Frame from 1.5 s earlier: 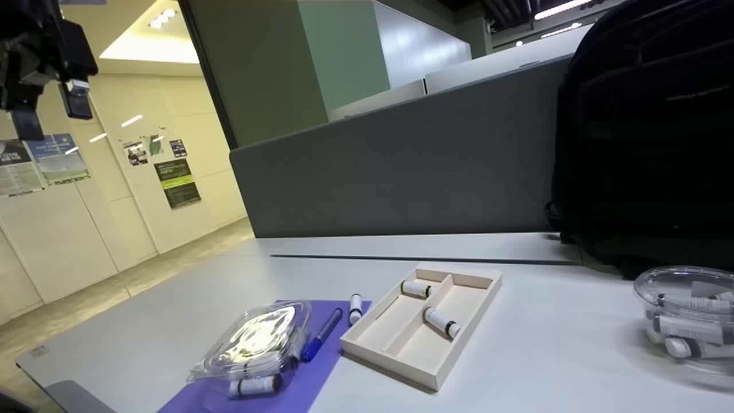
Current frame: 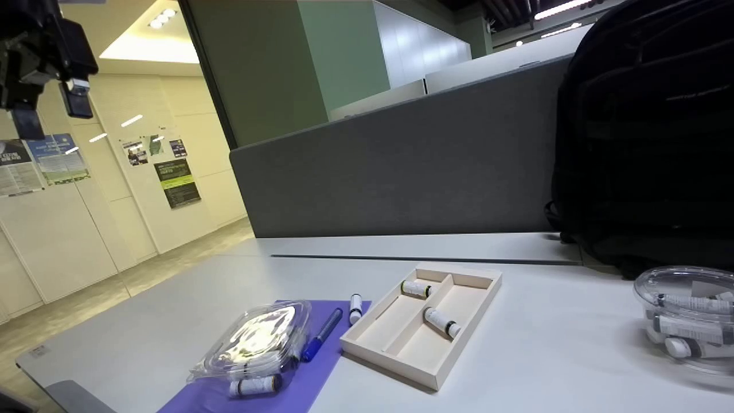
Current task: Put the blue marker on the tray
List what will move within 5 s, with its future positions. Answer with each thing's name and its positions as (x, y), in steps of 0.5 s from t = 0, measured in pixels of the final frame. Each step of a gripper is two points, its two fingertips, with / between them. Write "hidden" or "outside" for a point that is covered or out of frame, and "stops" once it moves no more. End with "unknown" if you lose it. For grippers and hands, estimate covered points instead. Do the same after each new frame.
gripper: (83, 116)/(36, 136) (171, 116)/(130, 137) (259, 152)/(220, 166) (282, 167)/(242, 178) (306, 193)/(272, 198) (330, 248)/(301, 244) (332, 264)/(304, 257) (337, 279)/(309, 271) (354, 303)/(326, 294) (345, 312)/(316, 303) (349, 320)/(322, 311)

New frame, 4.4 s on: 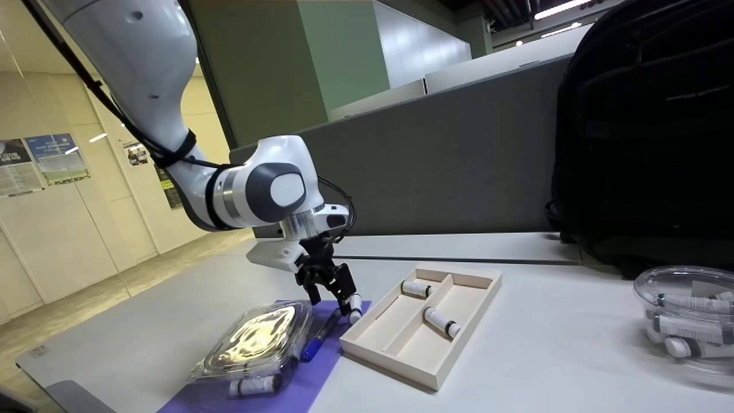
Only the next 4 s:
blue marker: (322, 334) (322, 334) (321, 334) (339, 319) (356, 304) (371, 299) (381, 316) (385, 325) (385, 327)
gripper: (347, 311)/(318, 302) (348, 317)/(319, 307) (345, 324)/(329, 319) (343, 317)/(337, 315) (365, 284)/(358, 282) (396, 289)/(390, 285) (407, 316)/(402, 309) (409, 318)/(402, 301) (396, 301)/(383, 272)

